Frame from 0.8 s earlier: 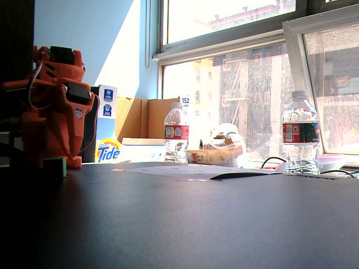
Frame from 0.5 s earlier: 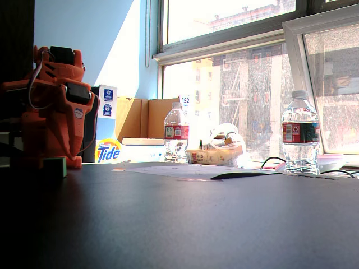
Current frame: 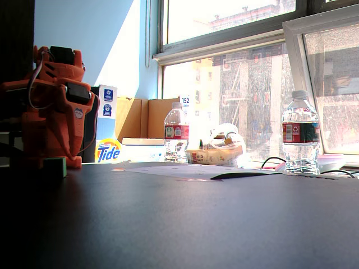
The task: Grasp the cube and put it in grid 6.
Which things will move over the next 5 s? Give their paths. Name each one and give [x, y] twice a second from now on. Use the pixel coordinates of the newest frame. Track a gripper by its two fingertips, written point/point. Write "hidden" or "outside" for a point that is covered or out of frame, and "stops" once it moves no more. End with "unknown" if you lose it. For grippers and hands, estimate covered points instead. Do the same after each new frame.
small green cube: [55, 168] [55, 168] [55, 168] [55, 168] [55, 168] [55, 168] [55, 168] [55, 168] [54, 168] [57, 159] [88, 134]
orange robot gripper: [72, 159]/[75, 156] [72, 159]/[75, 156] [72, 157]/[76, 152] [71, 148]/[78, 140] [66, 143]/[74, 136] [60, 148]/[65, 145] [53, 153]/[57, 155] [54, 159]/[56, 161] [53, 167]/[55, 169] [55, 161]/[57, 163] [83, 137]/[92, 137]

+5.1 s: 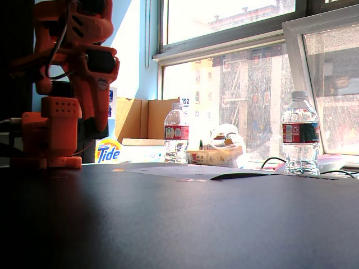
small green cube: [96, 128] [125, 140] [155, 152] [173, 160] [174, 163] stops
orange robot gripper: [90, 131]/[101, 131] [118, 143]/[132, 143] [147, 155]/[164, 156] [163, 158]/[185, 158] [161, 147]/[189, 145] [154, 139]/[185, 136] [126, 144]/[146, 141] [97, 149]/[107, 146] [81, 156]/[84, 152] [78, 165]/[81, 162] [73, 169]/[76, 166]

